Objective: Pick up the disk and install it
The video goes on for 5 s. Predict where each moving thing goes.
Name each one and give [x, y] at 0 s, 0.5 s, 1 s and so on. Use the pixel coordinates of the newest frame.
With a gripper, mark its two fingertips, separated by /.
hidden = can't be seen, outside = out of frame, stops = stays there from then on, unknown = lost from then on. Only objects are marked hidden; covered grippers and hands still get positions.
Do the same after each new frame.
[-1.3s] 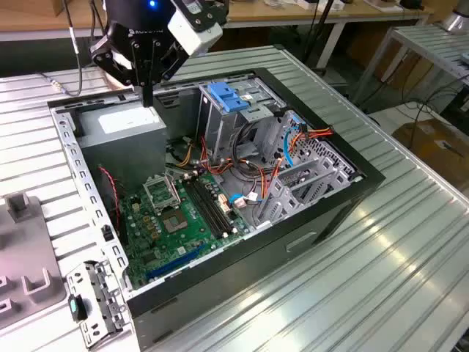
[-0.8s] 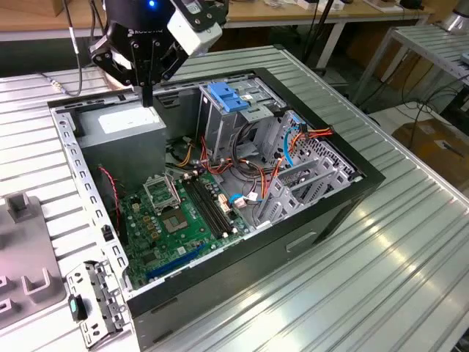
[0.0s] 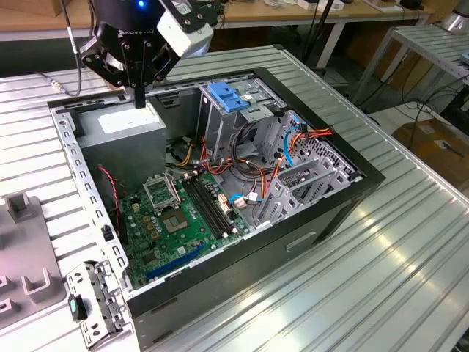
gripper: [140, 106]/[140, 106] [136, 107]/[135, 107] [133, 108]/[133, 108] [132, 108]/[131, 108] [130, 109]/[129, 109] [127, 109]/[127, 109] [126, 110]/[125, 110] [124, 110]/[124, 110] [122, 111]/[122, 111] stops

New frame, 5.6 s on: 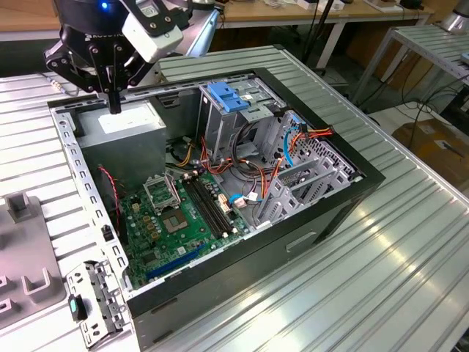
gripper: [117, 112]/[116, 112] [115, 112]/[115, 112] [113, 113]/[113, 113] [110, 114]/[110, 114] [108, 114]/[108, 114] [106, 115]/[106, 115] [105, 115]/[104, 115] [103, 116]/[102, 116] [102, 116]/[101, 116] [101, 116]/[100, 116] [90, 116]/[90, 116]

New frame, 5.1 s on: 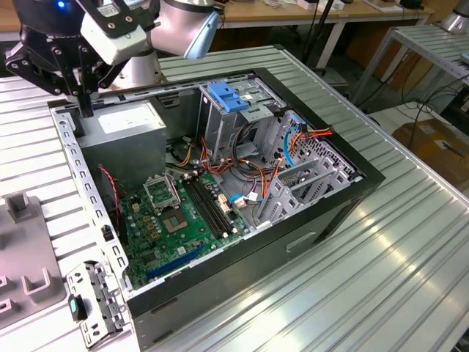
gripper: [88, 116]/[87, 116] [78, 116]/[77, 116] [71, 117]/[71, 117] [64, 118]/[64, 118] [57, 119]/[56, 119] [47, 120]/[47, 121] [39, 122]/[39, 122] [31, 123]/[31, 123] [21, 125]/[21, 125] [13, 126]/[12, 126] [9, 127]/[9, 127]

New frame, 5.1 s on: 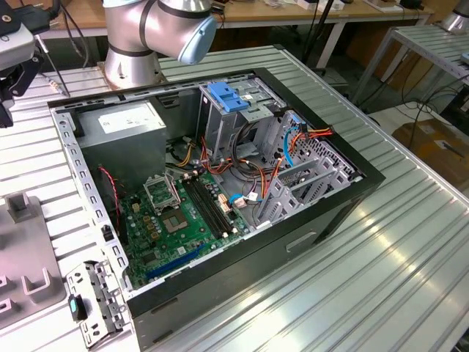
gripper: [9, 127]/[9, 127] [9, 127]/[8, 127] [8, 127]/[7, 127] [4, 128]/[3, 128] outside outside outside outside outside outside outside

